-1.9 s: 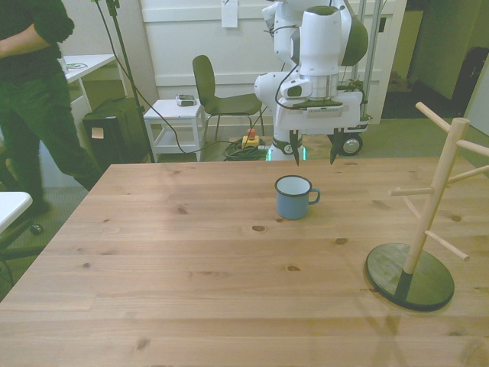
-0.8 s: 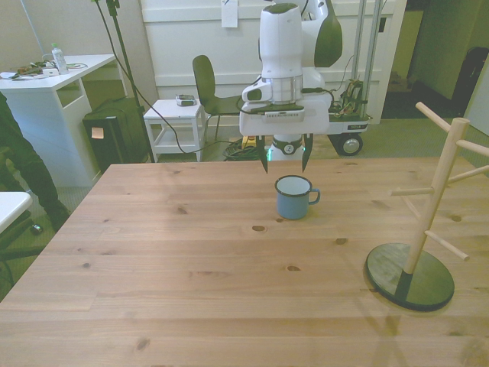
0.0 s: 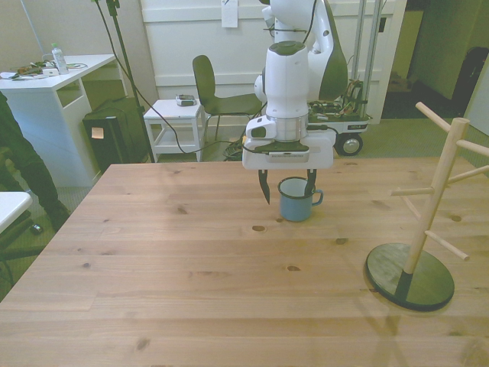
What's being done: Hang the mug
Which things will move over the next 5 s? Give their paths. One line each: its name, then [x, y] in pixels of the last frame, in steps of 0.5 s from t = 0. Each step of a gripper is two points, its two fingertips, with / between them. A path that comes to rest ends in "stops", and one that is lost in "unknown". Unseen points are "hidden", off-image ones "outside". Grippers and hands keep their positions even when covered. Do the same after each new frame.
blue enamel mug: [298, 199] [299, 199] [300, 200] [304, 203] [301, 175] [314, 137] [330, 117] [345, 96] [359, 80] [364, 79] [368, 78]
robot gripper: [269, 205]/[305, 203] [275, 206]/[298, 204] [280, 207]/[292, 206] [283, 207]/[287, 206] [280, 179]/[283, 178] [291, 139]/[296, 138] [305, 120]/[310, 119] [319, 100]/[325, 99] [332, 84]/[338, 83] [337, 84]/[343, 83] [340, 82]/[346, 81]

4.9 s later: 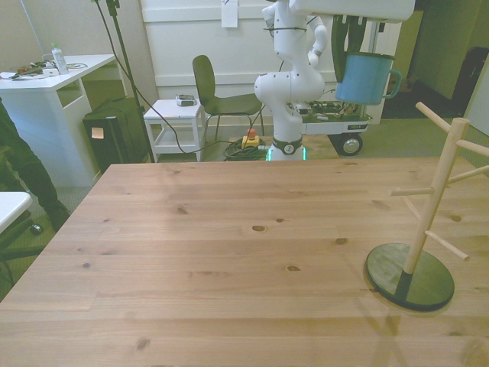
blue enamel mug: [367, 79] [371, 73] [378, 77] [383, 80] [383, 80] [384, 80] [385, 87] [391, 94] [395, 99] [395, 102] [398, 106]
robot gripper: [339, 83]/[345, 82] [345, 77]/[351, 76] [350, 81]/[356, 80] [355, 83]/[361, 83] [355, 83]/[361, 83] [355, 83]/[361, 83] [357, 91]/[363, 90] [363, 99]/[369, 98] [366, 103]/[372, 102] [365, 106]/[371, 105] [368, 110]/[374, 109]

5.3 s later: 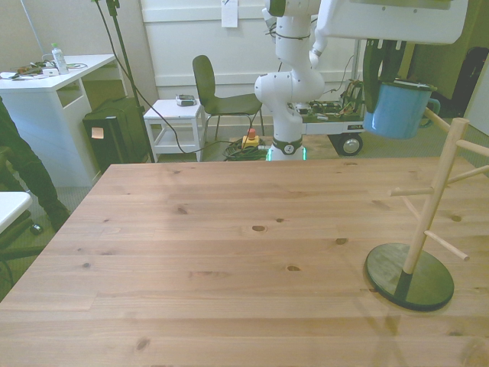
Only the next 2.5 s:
blue enamel mug: [400, 109] [408, 112] [410, 115] [412, 122] [415, 133] [417, 143]
robot gripper: [371, 113]/[377, 112] [377, 116]/[384, 115] [380, 118]/[386, 117] [376, 119]/[389, 118] [369, 119]/[393, 119] [362, 119]/[397, 120]

